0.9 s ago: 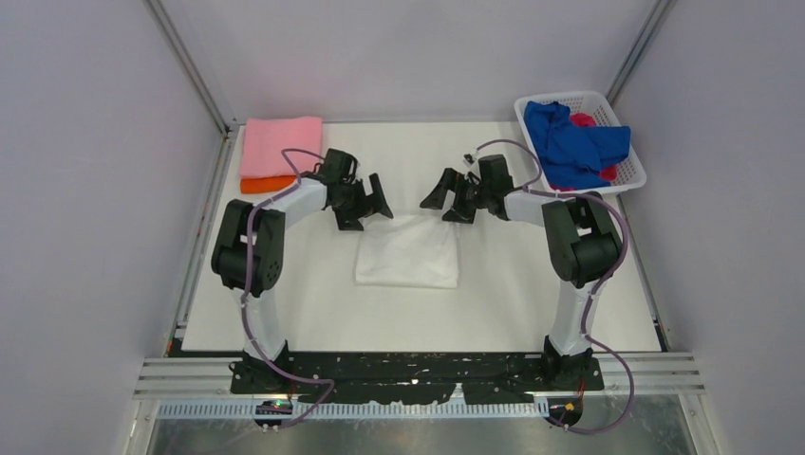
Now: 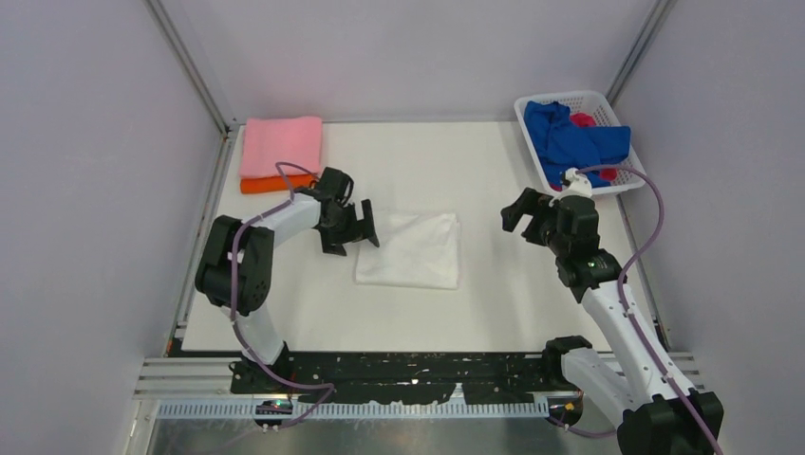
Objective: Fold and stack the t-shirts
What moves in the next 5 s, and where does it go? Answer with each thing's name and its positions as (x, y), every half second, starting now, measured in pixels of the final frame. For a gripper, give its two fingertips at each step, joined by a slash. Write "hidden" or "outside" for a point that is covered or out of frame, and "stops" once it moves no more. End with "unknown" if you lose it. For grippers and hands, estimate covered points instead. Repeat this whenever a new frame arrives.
folded white t-shirt: (407, 250) (409, 250) (407, 244) (386, 219) (349, 176) (317, 143) (309, 128) (301, 127) (294, 140) (290, 141) (284, 143)
robot's left gripper: (347, 253)/(378, 243) (368, 255)/(389, 251) (384, 250)/(386, 250) (357, 197)/(359, 197) (325, 152)/(327, 153) (300, 120)/(302, 121) (293, 106)/(295, 107) (282, 107)/(285, 108) (275, 126)/(277, 126) (265, 127)/(268, 127) (244, 128)/(270, 130)
robot's right gripper: (502, 213)/(535, 222) (510, 221)/(544, 230) (513, 222)/(547, 231) (515, 221)/(550, 231) (519, 220)/(554, 230) (520, 221)/(555, 231) (519, 222)/(555, 231) (521, 224)/(557, 234) (524, 230)/(560, 240) (528, 234)/(565, 244) (529, 233)/(567, 243)

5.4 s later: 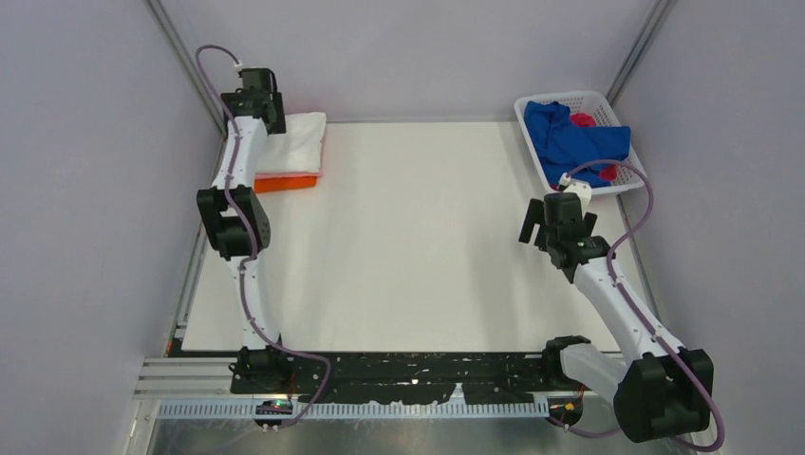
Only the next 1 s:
robot's left gripper: (236, 131)/(271, 129) (265, 155)/(301, 141) (314, 252)/(349, 246)
robot's right gripper: (530, 232)/(567, 242) (523, 224)/(560, 235) (513, 234)/(546, 244)

